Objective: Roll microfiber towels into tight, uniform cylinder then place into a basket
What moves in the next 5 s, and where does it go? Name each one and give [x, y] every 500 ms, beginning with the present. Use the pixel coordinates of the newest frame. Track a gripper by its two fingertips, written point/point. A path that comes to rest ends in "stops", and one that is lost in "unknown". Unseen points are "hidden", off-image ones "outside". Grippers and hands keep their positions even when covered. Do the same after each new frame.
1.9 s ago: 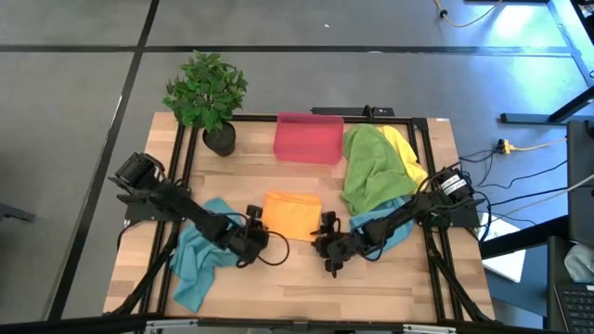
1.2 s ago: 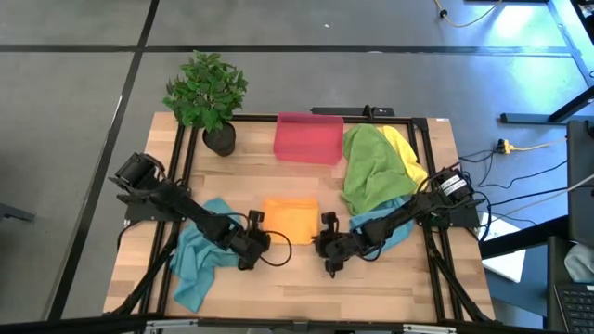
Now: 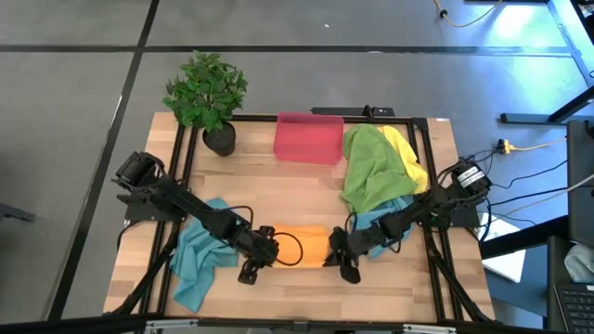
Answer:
robot's left gripper: [271, 268]/[271, 268] [274, 263]/[274, 263] [272, 269]/[272, 269] [277, 261]/[277, 261] [273, 250]/[273, 250] [274, 245]/[274, 245] [273, 245]/[273, 245] [273, 245]/[273, 245] [273, 246]/[273, 246] [273, 247]/[273, 248] [280, 236]/[279, 242]
robot's right gripper: [325, 267]/[325, 267] [326, 254]/[326, 253] [324, 262]/[324, 259] [322, 265]/[320, 256] [320, 259]/[318, 249] [304, 268]/[302, 258] [304, 246]/[304, 245] [299, 259]/[299, 259] [302, 244]/[302, 244] stops

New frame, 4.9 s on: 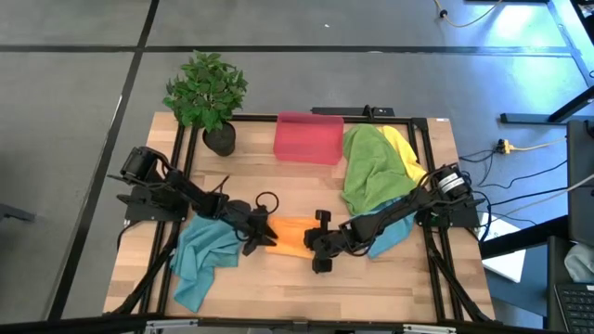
orange microfiber towel: [295, 237] [294, 242] [294, 242] [295, 242] [297, 242] [297, 242] [298, 242] [297, 242] [298, 250] [299, 253] [292, 259]
robot's left gripper: [278, 239]/[277, 245] [277, 233]/[276, 240] [277, 245]/[274, 253] [273, 259]/[270, 267] [275, 259]/[272, 267] [275, 257]/[272, 265] [274, 252]/[271, 263] [274, 257]/[274, 257] [272, 266]/[272, 266] [272, 279]/[272, 279] [268, 272]/[268, 272]
robot's right gripper: [305, 241]/[305, 241] [303, 238]/[303, 238] [303, 250]/[303, 249] [320, 273]/[318, 261] [324, 268]/[322, 256] [322, 271]/[320, 259] [322, 267]/[320, 256] [320, 261]/[320, 261] [320, 274]/[320, 274] [326, 270]/[325, 270] [325, 271]/[325, 268]

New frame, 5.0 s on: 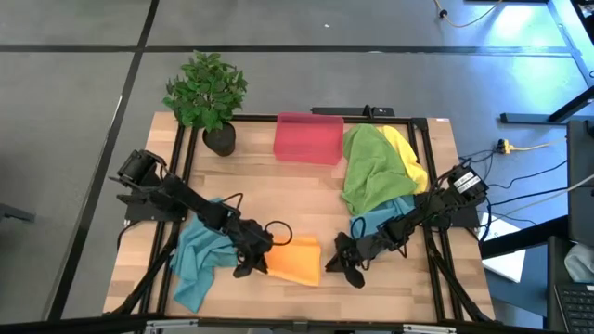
orange microfiber towel: [292, 259] [293, 250] [292, 240] stops
robot's left gripper: [268, 272]/[268, 272] [272, 261]/[272, 261] [273, 247]/[273, 247] [274, 245]/[274, 245] [274, 244]/[274, 244] [282, 238]/[280, 243] [296, 235]/[293, 243] [266, 217]/[264, 227] [288, 255]/[286, 263] [289, 244]/[284, 254] [287, 240]/[282, 247]
robot's right gripper: [325, 271]/[325, 268] [316, 280]/[313, 270] [307, 264]/[306, 255] [296, 261]/[296, 260] [298, 247]/[298, 246] stops

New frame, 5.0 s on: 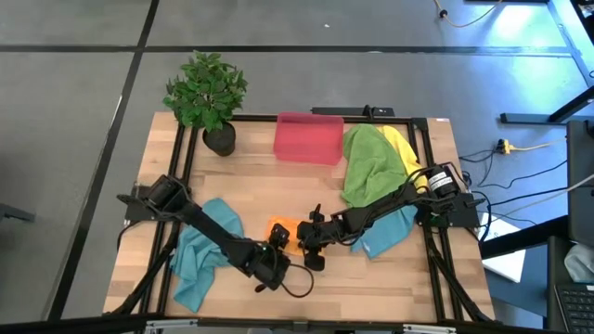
orange microfiber towel: [291, 238] [292, 236] [293, 236] [294, 237] [295, 240] [296, 242] stops
robot's left gripper: [287, 240]/[282, 247] [284, 244]/[283, 244] [284, 246]/[283, 246] [286, 248]/[286, 248] [287, 252]/[287, 252] [287, 255]/[287, 255] [286, 259]/[286, 259] [283, 258]/[283, 258] [281, 255]/[281, 256] [283, 238]/[281, 247] [292, 249]/[289, 259]
robot's right gripper: [301, 246]/[302, 245] [300, 242]/[301, 241] [312, 237]/[312, 236] [317, 267]/[314, 252] [317, 258]/[314, 245] [319, 254]/[318, 250] [322, 257]/[322, 257] [320, 264]/[320, 263] [319, 260]/[319, 258] stops

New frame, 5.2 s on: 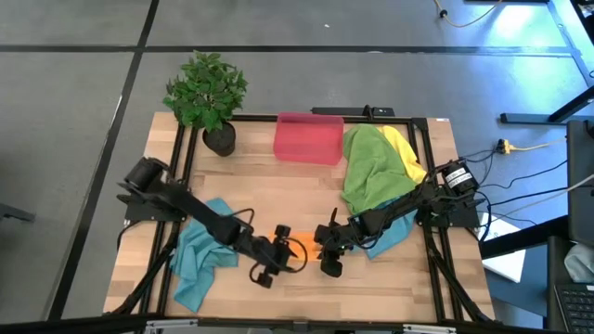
robot's left gripper: [298, 257]/[295, 267] [297, 246]/[295, 255] [293, 249]/[292, 254] [292, 253]/[292, 253] [292, 252]/[292, 252] [292, 251]/[292, 252] [291, 238]/[290, 245] [288, 245]/[285, 255] [291, 243]/[287, 252] [288, 241]/[287, 246] [287, 245]/[287, 245]
robot's right gripper: [321, 259]/[322, 258] [320, 258]/[321, 256] [317, 261]/[318, 254] [320, 250]/[322, 242] [306, 265]/[306, 258] [301, 250]/[301, 250] [303, 250]/[303, 250] [304, 249]/[304, 249] [304, 249]/[304, 248] [303, 249]/[303, 249] [311, 247]/[311, 246]

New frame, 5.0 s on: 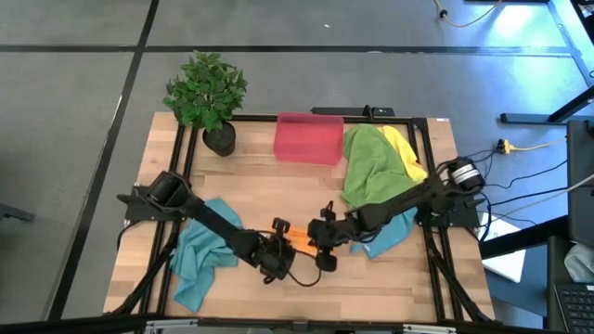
robot's left gripper: [287, 245]/[287, 245] [291, 253]/[291, 253] [293, 252]/[293, 252] [291, 252]/[291, 252] [288, 255]/[288, 255] [286, 254]/[286, 254] [287, 253]/[287, 253] [284, 250]/[284, 250] [284, 244]/[284, 249] [284, 227]/[283, 233] [293, 249]/[292, 255]
robot's right gripper: [311, 247]/[311, 246] [318, 268]/[317, 259] [318, 260]/[317, 245] [320, 252]/[320, 250] [320, 256]/[320, 255] [320, 253]/[320, 252] [320, 255]/[320, 254] [317, 252]/[317, 252] [317, 248]/[317, 247] stops

